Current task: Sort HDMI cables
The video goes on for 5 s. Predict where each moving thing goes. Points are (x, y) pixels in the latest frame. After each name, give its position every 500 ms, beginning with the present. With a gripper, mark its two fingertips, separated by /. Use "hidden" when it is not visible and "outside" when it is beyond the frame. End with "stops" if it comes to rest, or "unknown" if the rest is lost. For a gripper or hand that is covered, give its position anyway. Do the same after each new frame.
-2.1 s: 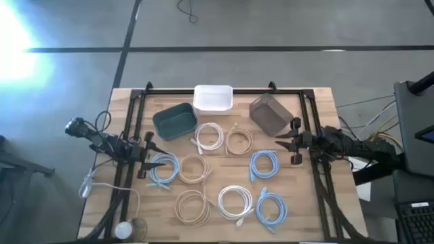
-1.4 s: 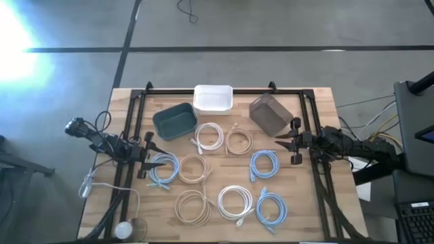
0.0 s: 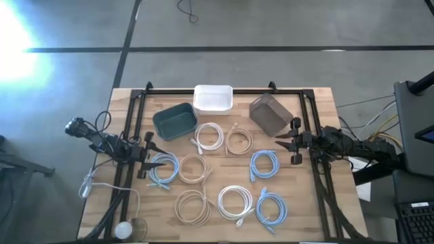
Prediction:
robot's left gripper: (168, 155)/(166, 164) (168, 155)/(166, 164) (168, 155)/(166, 164) (168, 155)/(166, 164) (168, 155)/(166, 164) (168, 155)/(166, 164) (168, 155)/(166, 164) (168, 153)/(166, 163) (165, 150)/(164, 160) (163, 133)/(164, 142) (162, 126)/(164, 135)
robot's right gripper: (275, 141)/(275, 138) (275, 141)/(275, 138) (275, 141)/(275, 138) (275, 141)/(275, 138) (275, 141)/(275, 138) (275, 141)/(275, 138) (275, 141)/(275, 138) (276, 141)/(275, 138) (278, 137)/(277, 134) (281, 123)/(283, 117) (278, 118)/(282, 110)

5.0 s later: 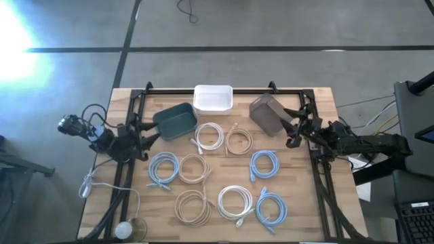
beige coiled cable: (194, 169) (194, 169) (194, 169) (194, 169) (194, 168) (193, 156) (192, 136) (177, 114) (170, 117) stops
robot's left gripper: (162, 126)/(164, 135) (177, 134)/(180, 142) (188, 146)/(191, 154) (191, 151)/(194, 159) (191, 152)/(193, 159) (196, 151)/(196, 151) (187, 123)/(188, 124) (167, 103)/(168, 104) (163, 108)/(164, 109) (160, 106)/(163, 108) (157, 104)/(162, 106)
robot's right gripper: (278, 118)/(282, 110) (252, 127)/(255, 119) (240, 127)/(243, 119) (233, 131)/(237, 123) stops

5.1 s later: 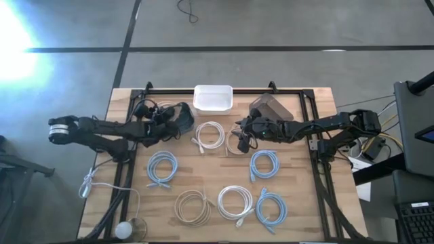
beige coiled cable: (193, 207) (193, 207) (193, 207) (193, 207) (193, 207) (193, 207) (192, 201) (186, 169) (180, 137) (174, 124) (170, 119)
robot's left gripper: (157, 104)/(162, 107) (163, 103)/(170, 107) (197, 137)/(198, 145) (201, 171)/(200, 179) (200, 191)/(199, 198) (200, 189)/(198, 197) (198, 196)/(198, 196) (196, 180)/(196, 180) (178, 129)/(178, 129) (165, 110)/(166, 111) (163, 116)/(164, 116)
robot's right gripper: (232, 132)/(235, 124) (232, 132)/(235, 124) (232, 132)/(235, 124) (231, 135)/(234, 127) (231, 142)/(234, 135) (230, 141)/(234, 134) (230, 146)/(233, 139) (230, 150)/(232, 143) stops

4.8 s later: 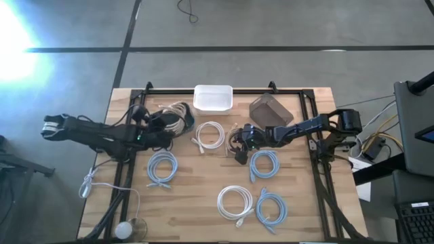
beige coiled cable: (239, 141) (239, 141) (239, 141) (239, 141) (239, 141) (235, 142) (230, 135) (228, 132) (229, 131) (228, 132) (226, 133)
robot's left gripper: (163, 112)/(163, 112) (161, 114)/(163, 116) (158, 111)/(163, 114) (166, 108)/(171, 112) (179, 115)/(183, 120) (193, 126)/(196, 131) (207, 137)/(210, 141) (212, 139)/(214, 142) (213, 138)/(215, 142) (212, 135)/(214, 139) (213, 134)/(215, 138)
robot's right gripper: (230, 150)/(232, 143) (230, 150)/(232, 143) (230, 150)/(232, 143) (232, 157)/(233, 150) (234, 159)/(234, 153) (232, 155)/(232, 155) (226, 152)/(226, 151) (222, 151)/(222, 149) (223, 146)/(223, 145) (223, 149)/(223, 148) (220, 152)/(220, 150)

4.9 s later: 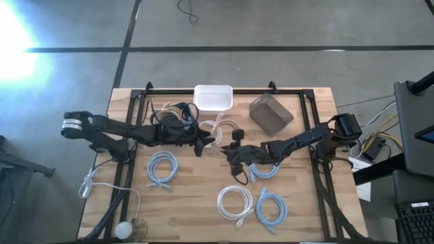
beige coiled cable: (226, 133) (227, 135) (218, 129) (189, 120) (175, 120) (176, 126) stops
robot's left gripper: (213, 134)/(215, 138) (215, 135)/(215, 136) (208, 128)/(209, 130) (176, 115)/(177, 117) (164, 122)/(165, 123) (170, 128)/(171, 129) (167, 127)/(169, 130) (156, 121)/(162, 126) (157, 113)/(163, 118) (181, 115)/(185, 122) (184, 118)/(188, 125)
robot's right gripper: (220, 150)/(220, 148) (219, 152)/(220, 149) (219, 154)/(220, 148) (220, 154)/(220, 148) (220, 154)/(220, 148) (220, 153)/(220, 149) (220, 153)/(220, 149) (220, 153)/(220, 149) (219, 154)/(220, 147) (216, 155)/(216, 147) (209, 153)/(210, 145)

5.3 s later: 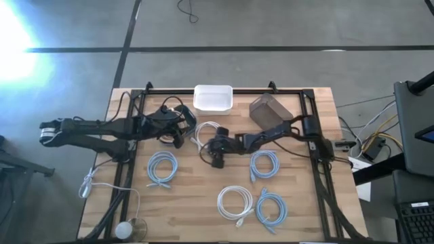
white coiled cable: (209, 136) (211, 137) (220, 129) (228, 96) (220, 90) (214, 91) (213, 94) (214, 98) stops
robot's right gripper: (208, 151)/(209, 144) (209, 148)/(209, 147) (217, 143)/(217, 142) (219, 106)/(220, 105) (210, 97)/(210, 96) (206, 98)/(207, 97) (206, 99)/(207, 98) (204, 102)/(208, 97) (209, 118)/(212, 112) (229, 151)/(230, 143) (237, 179)/(236, 173)

